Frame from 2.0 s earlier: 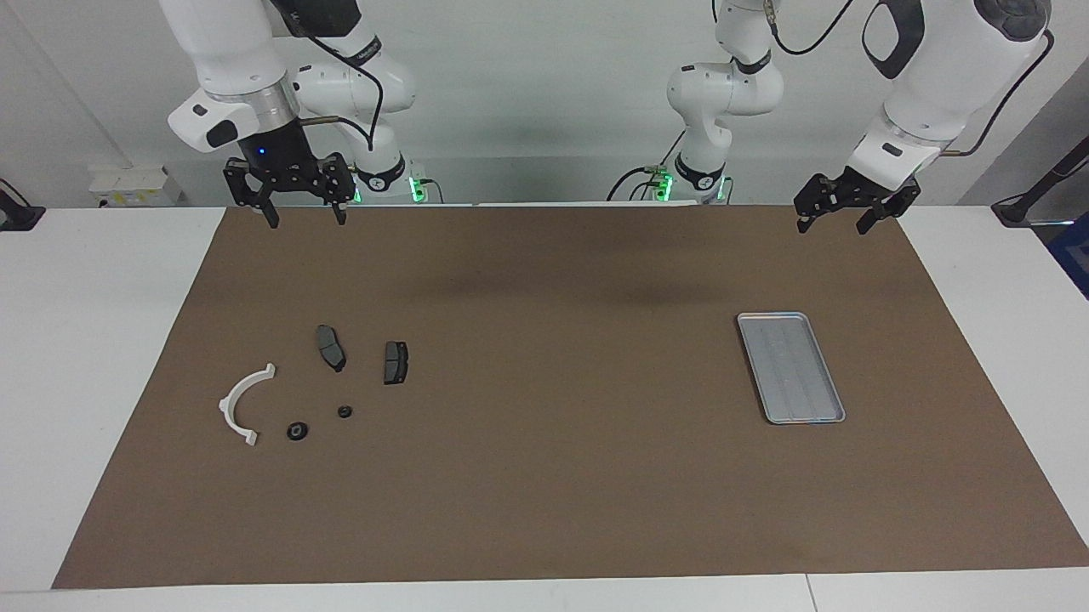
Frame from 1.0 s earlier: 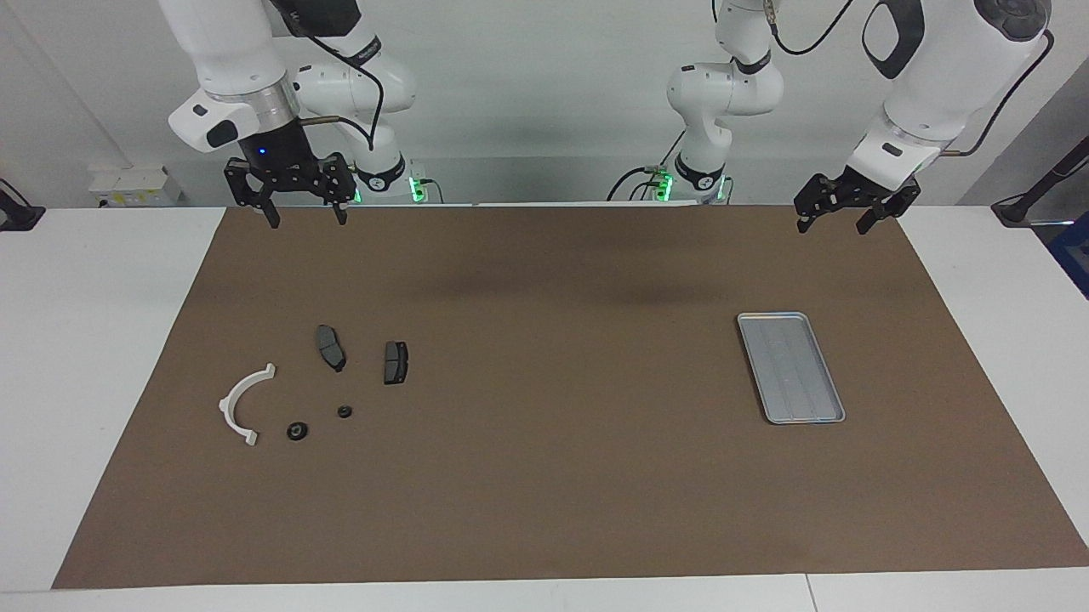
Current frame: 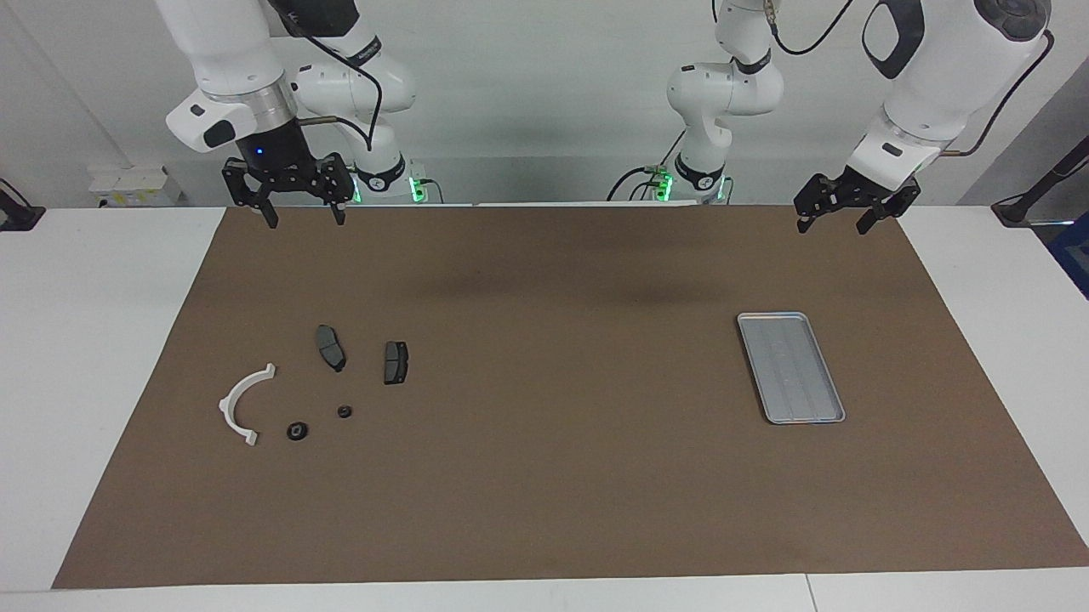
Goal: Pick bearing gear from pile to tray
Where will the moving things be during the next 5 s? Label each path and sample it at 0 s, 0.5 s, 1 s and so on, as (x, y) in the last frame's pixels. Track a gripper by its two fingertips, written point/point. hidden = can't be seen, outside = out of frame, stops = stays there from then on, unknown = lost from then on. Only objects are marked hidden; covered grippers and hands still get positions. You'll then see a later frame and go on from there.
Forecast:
robot's right gripper: (277, 224)/(339, 221) (276, 224)/(338, 222) (276, 225)/(338, 223) (282, 235)/(343, 232) (283, 254)/(340, 253) (281, 284)/(337, 285) (292, 341)/(345, 343) (302, 380)/(351, 385) (317, 392)/(362, 402) (318, 400)/(363, 411) (318, 406)/(361, 420)

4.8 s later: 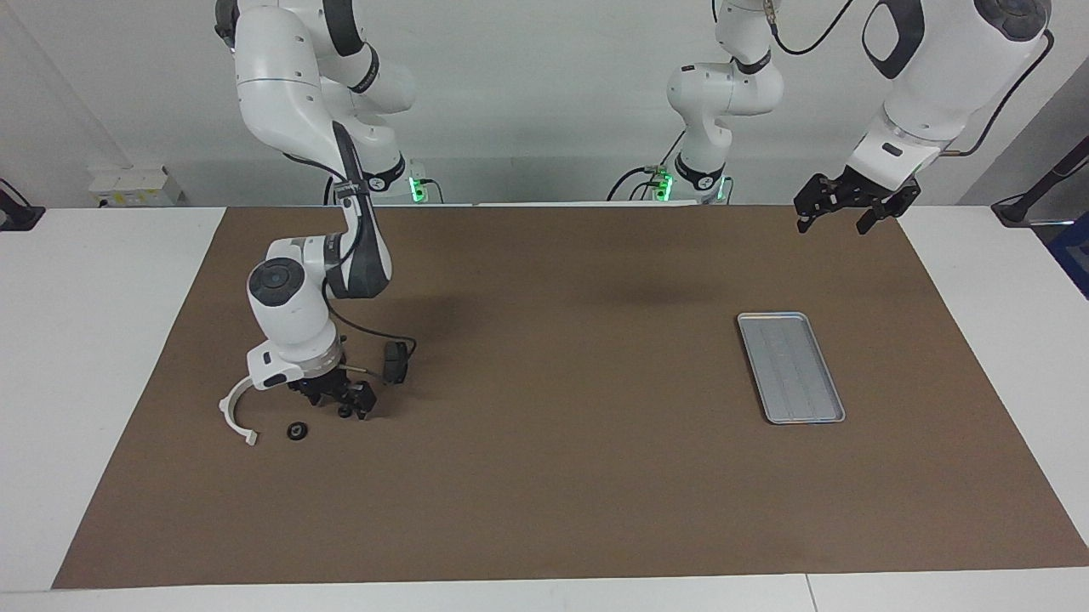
small black bearing gear: (344, 411) (344, 411) (344, 411) (344, 412) (344, 412) (333, 398) (339, 342) (425, 294) (509, 279) (549, 299) (566, 323)
robot's right gripper: (318, 403)/(361, 416) (322, 407)/(361, 421) (325, 406)/(359, 419) (332, 411)/(354, 419) (339, 414)/(349, 418) (328, 401)/(340, 404) (328, 338)/(342, 341) (403, 288)/(416, 292) (507, 273)/(519, 277) (545, 302)/(556, 305) (559, 324)/(570, 327)

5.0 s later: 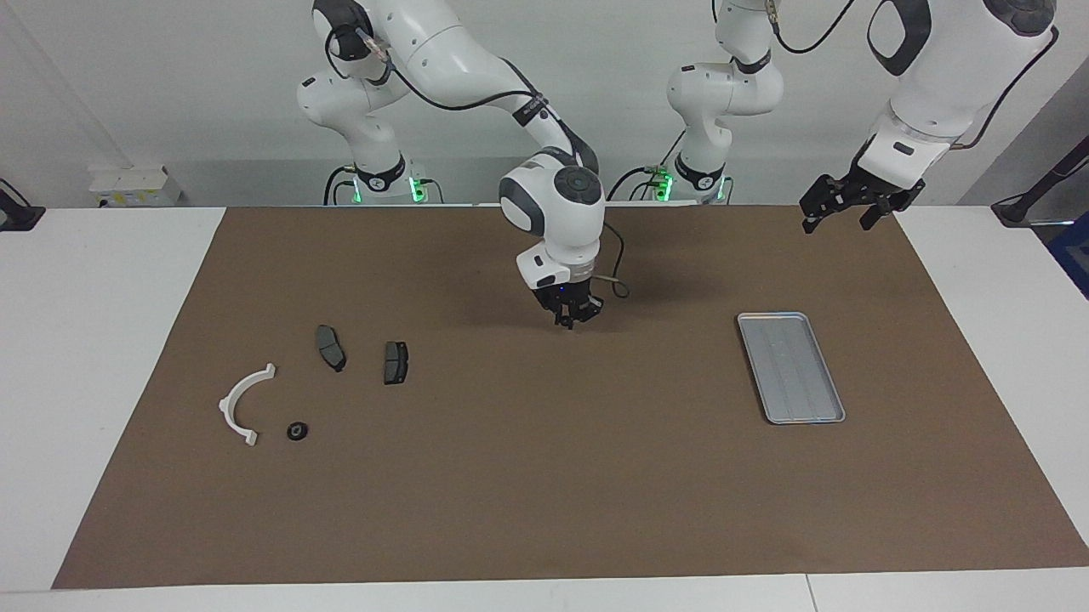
robot's left gripper: (811, 229)/(865, 225) (812, 237)/(864, 233) (810, 239)/(862, 234) (809, 239)/(861, 235) (805, 243)/(856, 237) (706, 269)/(758, 265) (596, 315)/(643, 309) (562, 338)/(607, 332) (549, 330)/(592, 326) stops
robot's right gripper: (559, 324)/(570, 327) (563, 330)/(573, 334) (563, 331)/(573, 335) (553, 328)/(582, 339) (525, 335)/(568, 353) (427, 341)/(478, 354) (318, 359)/(376, 361) (289, 389)/(344, 393) (270, 406)/(319, 415) (275, 413)/(321, 426) (278, 419)/(319, 432)

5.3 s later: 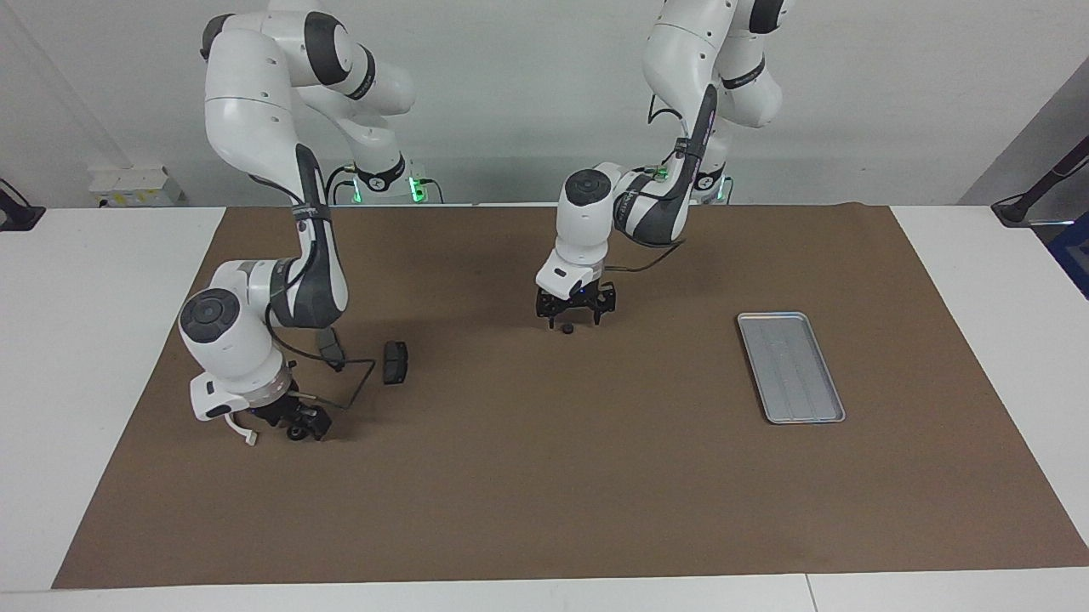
small black bearing gear: (567, 328) (567, 328) (567, 328) (572, 329) (624, 345) (729, 345) (819, 327) (802, 330) (788, 338) (782, 343) (778, 343)
larger black bearing gear: (296, 430) (296, 430) (303, 433) (305, 433) (302, 429) (297, 405) (310, 364) (409, 304) (519, 270) (550, 280) (560, 300)
robot's left gripper: (551, 326)/(592, 322) (552, 327)/(591, 324) (554, 329)/(588, 326) (567, 332)/(577, 331) (586, 344)/(597, 342) (775, 345)/(788, 344) (816, 327)/(828, 328) (796, 331)/(808, 331) (782, 341)/(794, 342) (777, 344)/(788, 344) (774, 344)/(785, 345)
robot's right gripper: (277, 423)/(318, 436) (279, 425)/(319, 437) (291, 431)/(312, 437) (295, 432)/(311, 437) (292, 429)/(309, 434) (280, 408)/(298, 413) (293, 363)/(314, 366) (402, 304)/(422, 308) (511, 268)/(530, 273) (544, 280)/(561, 286) (549, 299)/(565, 304)

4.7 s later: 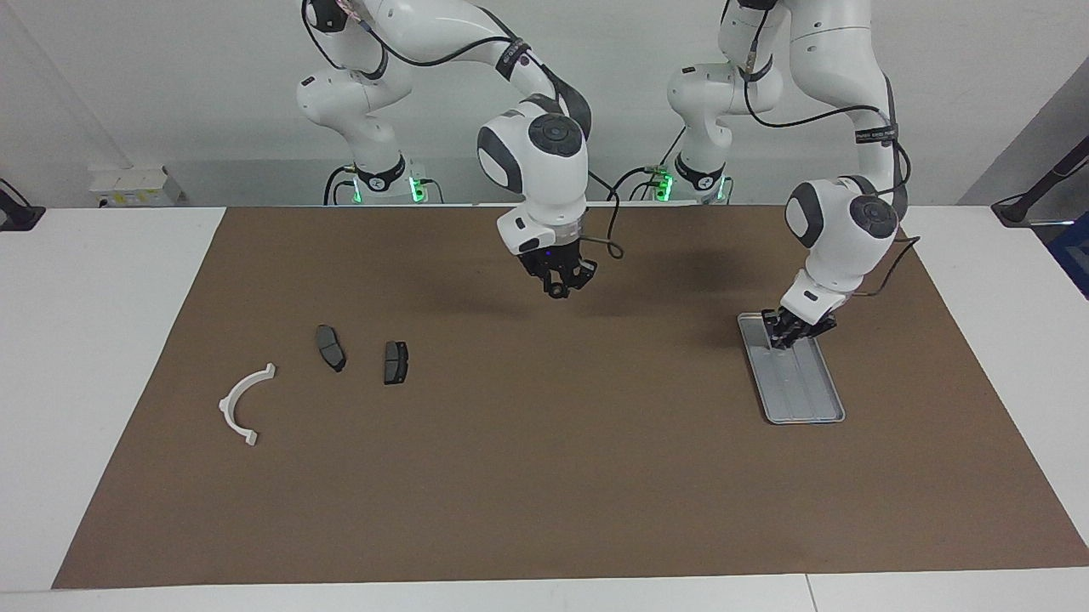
larger black bearing gear: (556, 289) (563, 308) (563, 322) stops
robot's left gripper: (776, 344)/(787, 344) (774, 345)/(785, 345) (770, 345)/(789, 345) (780, 335)/(827, 337) (777, 337)/(825, 338) (769, 339)/(816, 339) (740, 342)/(787, 339) (674, 338)/(721, 332) (625, 326)/(672, 320) (566, 312)/(611, 307) (538, 320)/(581, 314)
robot's right gripper: (548, 291)/(565, 296) (556, 309)/(571, 314) (556, 323)/(571, 328) (555, 327)/(570, 331) (553, 328)/(568, 333) (543, 323)/(578, 337) (524, 322)/(566, 341) (485, 311)/(531, 328) (383, 315)/(437, 324) (321, 326)/(378, 330) (304, 328)/(362, 332)

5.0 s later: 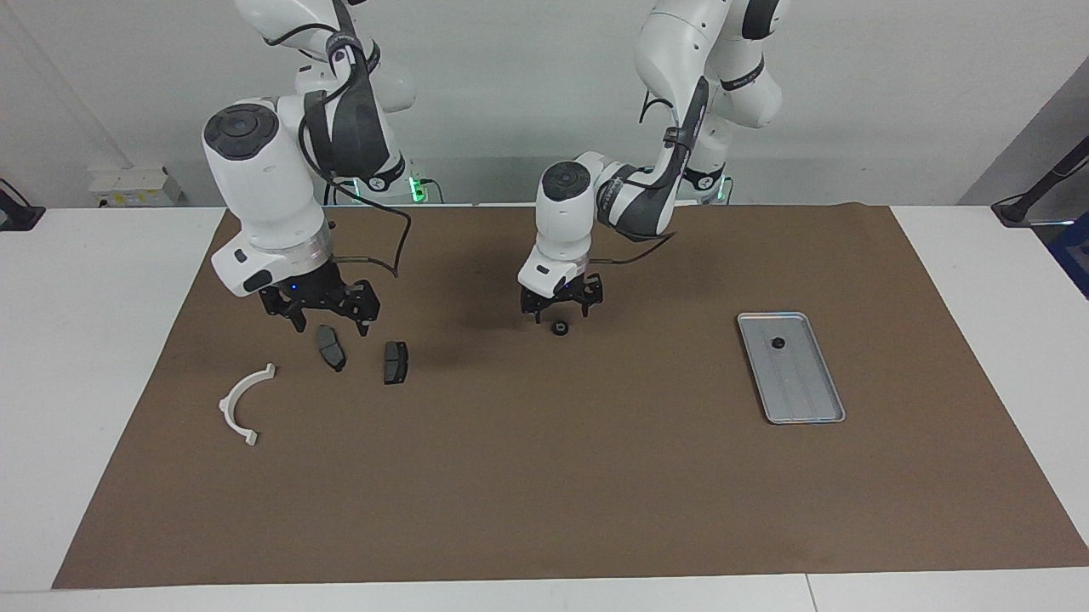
larger black bearing gear: (560, 328) (560, 328) (560, 328) (560, 328) (560, 328) (589, 337) (701, 344) (812, 348) (828, 365) (807, 381) (794, 386)
robot's left gripper: (538, 320)/(581, 314) (535, 326)/(578, 320) (538, 329)/(581, 322) (540, 329)/(579, 324) (549, 331)/(565, 329) (564, 340)/(580, 338) (696, 344)/(715, 341) (835, 345)/(854, 344) (816, 371)/(833, 371) (803, 384)/(820, 383) (789, 387)/(806, 387)
robot's right gripper: (304, 328)/(362, 332) (305, 328)/(362, 332) (297, 328)/(354, 333) (287, 330)/(345, 333) (284, 311)/(344, 312) (277, 240)/(339, 241) (277, 219)/(338, 219) (277, 233)/(337, 232) (277, 238)/(337, 237) (271, 229)/(332, 228) (270, 231)/(331, 230)

